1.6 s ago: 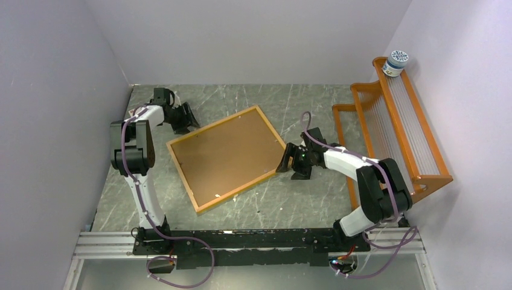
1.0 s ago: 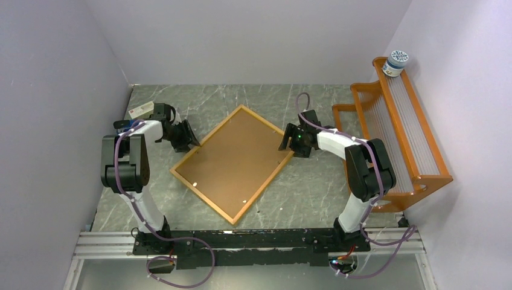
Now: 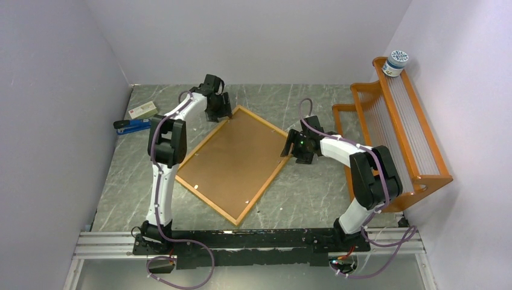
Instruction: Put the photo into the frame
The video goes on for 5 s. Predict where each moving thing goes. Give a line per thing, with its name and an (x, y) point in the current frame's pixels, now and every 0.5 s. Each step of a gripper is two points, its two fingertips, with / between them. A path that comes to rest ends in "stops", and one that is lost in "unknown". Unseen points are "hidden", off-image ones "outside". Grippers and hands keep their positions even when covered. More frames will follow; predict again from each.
yellow wooden picture frame with photo: (235, 162) (236, 162) (236, 163) (236, 164) (236, 165) (238, 167) (238, 167) (238, 167) (248, 160) (254, 156) (254, 156)
robot's left gripper: (218, 121)/(231, 118) (220, 120)/(230, 118) (226, 119)/(230, 119) (226, 123)/(230, 124) (225, 124)/(228, 125) (213, 123)/(226, 122) (197, 133)/(213, 129) (195, 151)/(210, 146) (206, 158)/(216, 153) (199, 150)/(211, 143) (174, 157)/(188, 148)
robot's right gripper: (282, 155)/(296, 161) (282, 155)/(296, 161) (282, 155)/(296, 161) (280, 151)/(293, 157) (279, 150)/(292, 156) (285, 140)/(301, 147) (283, 155)/(299, 162) (274, 163)/(290, 170) (277, 139)/(291, 144) (282, 119)/(298, 124) (229, 134)/(245, 134)

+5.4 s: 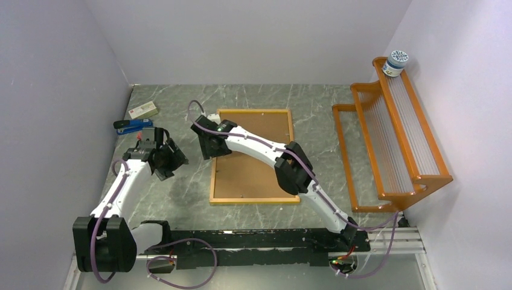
yellow wooden picture frame with photo: (254, 156) (254, 156) (257, 153) (258, 148) (257, 147) (253, 142) (238, 134) (211, 125) (203, 120) (206, 120) (217, 121)
robot's left gripper: (173, 173)/(186, 162) (171, 176)/(184, 164) (182, 176)/(195, 164) (206, 173)/(216, 161) (223, 171)/(227, 166) (223, 162)/(225, 160) (207, 139)/(210, 138) (185, 128)/(189, 127) (180, 121)/(185, 121) (191, 122)/(196, 123) (204, 131)/(214, 133)
robot's right gripper: (211, 157)/(224, 154) (214, 159)/(223, 156) (222, 159)/(223, 159) (221, 146)/(222, 146) (219, 147)/(220, 147) (219, 127)/(236, 130) (263, 108)/(280, 113) (276, 113)/(292, 119) (265, 115)/(279, 122) (245, 107)/(258, 118) (219, 92)/(234, 104)

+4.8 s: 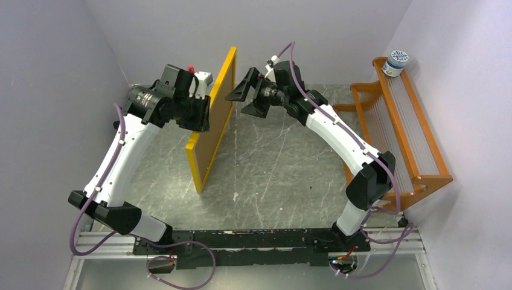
yellow wooden picture frame with photo: (214, 120) (223, 122) (234, 126) (243, 135) (251, 145) (251, 149) (250, 153) (250, 153) (250, 153) (255, 151) (255, 149)
robot's left gripper: (201, 126)/(209, 128) (209, 131)/(224, 135) (212, 123)/(229, 128) (207, 130)/(226, 127) (191, 147)/(209, 139) (196, 123)/(212, 116) (203, 110)/(218, 105) (216, 99)/(227, 95) (227, 97)/(236, 94) (221, 107)/(227, 106) (204, 123)/(211, 122)
robot's right gripper: (227, 97)/(242, 109) (216, 88)/(231, 99) (235, 102)/(247, 108) (267, 129)/(279, 136) (274, 133)/(285, 143) (275, 138)/(289, 148) (287, 144)/(303, 153) (243, 202)/(258, 198) (239, 212)/(254, 206) (259, 198)/(276, 198) (278, 176)/(296, 183)

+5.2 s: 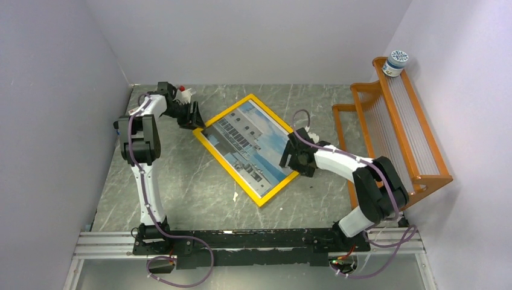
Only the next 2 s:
yellow wooden picture frame with photo: (254, 148) (250, 145) (244, 147) stops
robot's left gripper: (199, 130)/(206, 129) (192, 152)/(201, 147) (187, 174)/(202, 166) (168, 147)/(188, 139) (145, 143)/(169, 134)
robot's right gripper: (282, 166)/(300, 173) (286, 141)/(303, 148) (279, 132)/(296, 138) (296, 112)/(315, 120) (330, 128)/(353, 142)

